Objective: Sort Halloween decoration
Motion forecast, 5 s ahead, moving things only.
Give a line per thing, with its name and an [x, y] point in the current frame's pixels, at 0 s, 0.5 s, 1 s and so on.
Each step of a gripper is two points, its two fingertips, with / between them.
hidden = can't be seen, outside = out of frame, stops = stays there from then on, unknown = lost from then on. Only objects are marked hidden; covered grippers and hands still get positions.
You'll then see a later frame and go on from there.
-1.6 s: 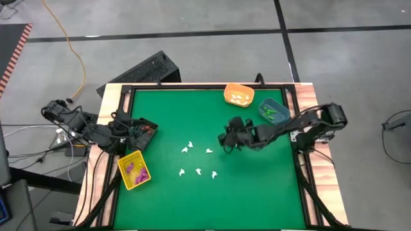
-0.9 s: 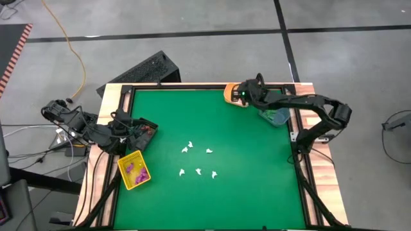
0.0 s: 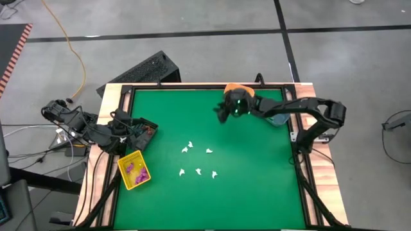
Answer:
white ghost figurine: [209, 151] [209, 151] [209, 151] [209, 151] [209, 149] [209, 142] [209, 132] hidden hidden hidden hidden
robot's right gripper: [214, 107]/[218, 103] [207, 142]/[209, 137] [210, 149]/[213, 143] [207, 153]/[209, 147] [208, 152]/[210, 149] [207, 147]/[208, 145] [208, 119]/[210, 117] [228, 90]/[230, 90] [237, 88]/[239, 88] [236, 88]/[240, 88] [212, 100]/[215, 98]

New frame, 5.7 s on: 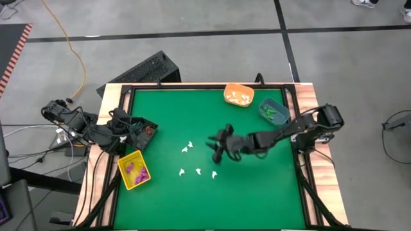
white ghost figurine: [214, 174] [214, 175] [214, 176] hidden hidden [229, 162] stops
robot's right gripper: [205, 142]/[208, 137] [208, 170]/[210, 166] [214, 179]/[216, 175] [210, 171]/[213, 167] [207, 150]/[210, 146] [227, 161]/[231, 158] [225, 162]/[230, 158] [229, 154]/[236, 150] [229, 158]/[236, 153] [225, 161]/[232, 157] [228, 160]/[231, 158]

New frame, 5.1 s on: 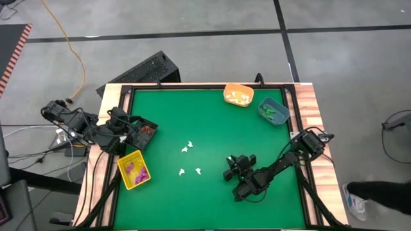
white ghost figurine: [230, 159] [223, 161] hidden hidden hidden hidden hidden hidden [234, 97] stops
robot's right gripper: [228, 160]/[231, 158] [220, 161]/[223, 159] [214, 149]/[217, 147] [213, 132]/[215, 130] [215, 112]/[218, 110] [232, 88]/[234, 87] [239, 89]/[242, 88] [237, 89]/[242, 87] [213, 112]/[217, 107] [194, 138]/[198, 132] [185, 144]/[190, 138]

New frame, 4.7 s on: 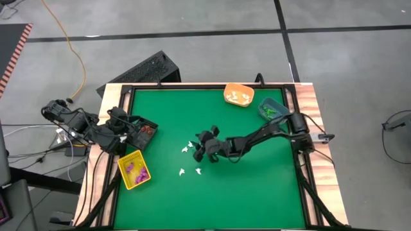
white ghost figurine: [190, 144] [191, 143] [192, 142] [193, 141] [192, 139] [192, 135] hidden hidden hidden hidden hidden
robot's right gripper: [191, 141]/[196, 135] [188, 145]/[192, 139] [193, 144]/[198, 138] [195, 143]/[197, 141] [194, 144]/[195, 143] [193, 137]/[194, 136] [212, 109]/[213, 108] [239, 96]/[240, 95] [239, 96]/[243, 95] [222, 102]/[227, 98] [209, 122]/[211, 116]

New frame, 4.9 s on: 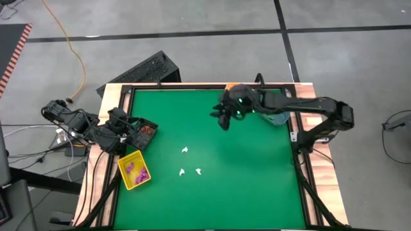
white ghost figurine: [198, 171] [198, 171] [198, 171] [198, 171] [198, 170] [197, 169] [196, 167] [199, 145] hidden hidden hidden
robot's right gripper: [210, 113]/[213, 108] [206, 157]/[208, 150] [198, 172]/[200, 166] [193, 173]/[196, 167] [199, 173]/[201, 169] [200, 173]/[201, 171] [196, 170]/[197, 169] [196, 147]/[197, 145] [211, 110]/[212, 109] [236, 93]/[238, 92] [239, 95]/[241, 94]

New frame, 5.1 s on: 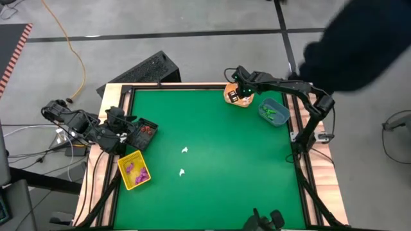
robot's right gripper: [239, 94]/[242, 93] [233, 91]/[238, 88] [192, 110]/[193, 103] [182, 150]/[181, 143] [180, 151]/[180, 144] [183, 156]/[183, 150] [186, 153]/[186, 149] [185, 152]/[186, 150] [180, 132]/[180, 131] [205, 91]/[206, 90] [236, 83]/[237, 82]

